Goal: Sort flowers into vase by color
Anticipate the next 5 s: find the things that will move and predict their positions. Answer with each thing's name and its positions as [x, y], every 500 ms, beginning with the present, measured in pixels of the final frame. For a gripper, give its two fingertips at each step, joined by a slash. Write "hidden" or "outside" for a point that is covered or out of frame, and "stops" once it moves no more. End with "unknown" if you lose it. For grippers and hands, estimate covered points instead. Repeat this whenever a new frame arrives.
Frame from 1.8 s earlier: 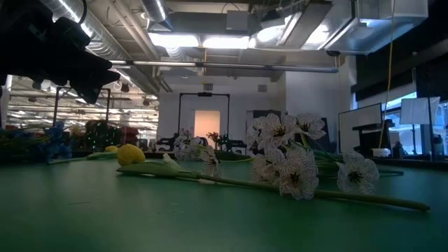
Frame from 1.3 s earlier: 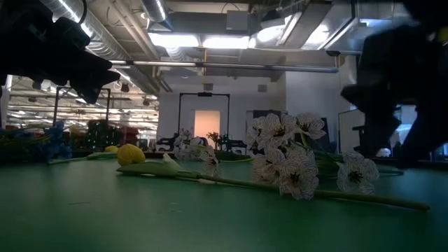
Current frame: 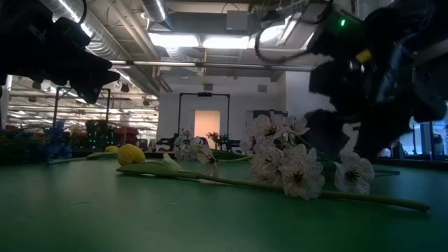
white flower bunch: [300, 157] [257, 128] [197, 74] [192, 110] [197, 153] stops
robot's left gripper: [118, 75]/[111, 66] [118, 75]/[111, 66] [118, 75]/[111, 66] [118, 75]/[111, 66] [121, 61]/[113, 51] [117, 9]/outside outside [138, 69]/[139, 67] [52, 107]/[54, 108] [34, 128]/[42, 131] [14, 145]/[19, 151]
robot's right gripper: [350, 167]/[322, 166] [314, 172]/[310, 172] [214, 60]/[215, 61] [212, 123]/[213, 123] [224, 133]/[229, 132] [252, 99]/[253, 96] [255, 68]/[258, 68] [253, 60]/[257, 62] [256, 65]/[260, 69] [260, 70]/[263, 73] [264, 75]/[266, 78]

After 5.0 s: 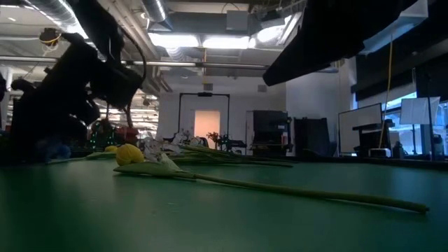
blue flower bunch: [35, 146] [53, 122] [103, 98] [201, 72] [236, 63] [220, 71] [225, 63] hidden hidden hidden hidden
robot's left gripper: [14, 145]/[19, 151] [36, 150]/[37, 151] [160, 49]/[160, 49] outside outside outside outside outside outside outside outside
robot's right gripper: [264, 75]/[266, 78] [295, 53]/[294, 56] [304, 27]/[302, 33] [268, 33]/[272, 44] outside/[245, 19] outside outside outside outside outside outside

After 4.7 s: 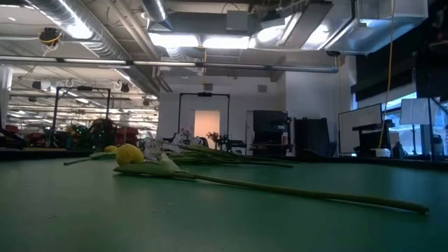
yellow tulip: [233, 181] [233, 181] [233, 181] [233, 181] [233, 181] [233, 181] [233, 181] [233, 181] [211, 175] [189, 169] [167, 161]
robot's left gripper: outside outside outside outside outside outside [174, 101]/[182, 92] [142, 167]/[155, 163] [152, 165]/[162, 163] [156, 130]/[166, 126] [164, 167]/[173, 164]

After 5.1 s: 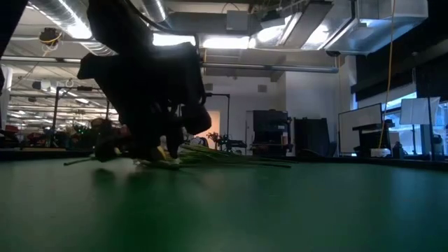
yellow tulip: [162, 160] [171, 172] [167, 172] [130, 168] hidden hidden hidden hidden hidden hidden hidden
robot's left gripper: [163, 166]/[173, 164] [122, 145]/[134, 142] [138, 165]/[148, 163] [153, 154]/[154, 154] [157, 6]/[157, 6] outside outside outside outside outside outside

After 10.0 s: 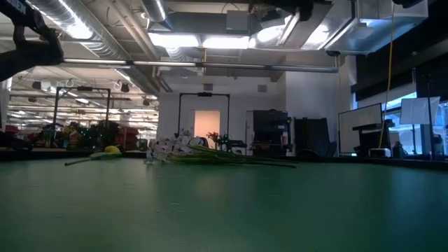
white flower bunch: [200, 153] [200, 153] [200, 153] [200, 153] [200, 153] [196, 153] [196, 64] hidden hidden [221, 9] [221, 11]
robot's left gripper: outside outside outside outside [68, 37]/[65, 25] [100, 59]/[99, 50] [128, 27]/[127, 17] [173, 3]/outside outside outside outside
robot's right gripper: outside outside outside [231, 14]/[240, 28] [245, 140]/[256, 138] [245, 165]/[249, 164] [236, 72]/[236, 72] outside outside outside outside

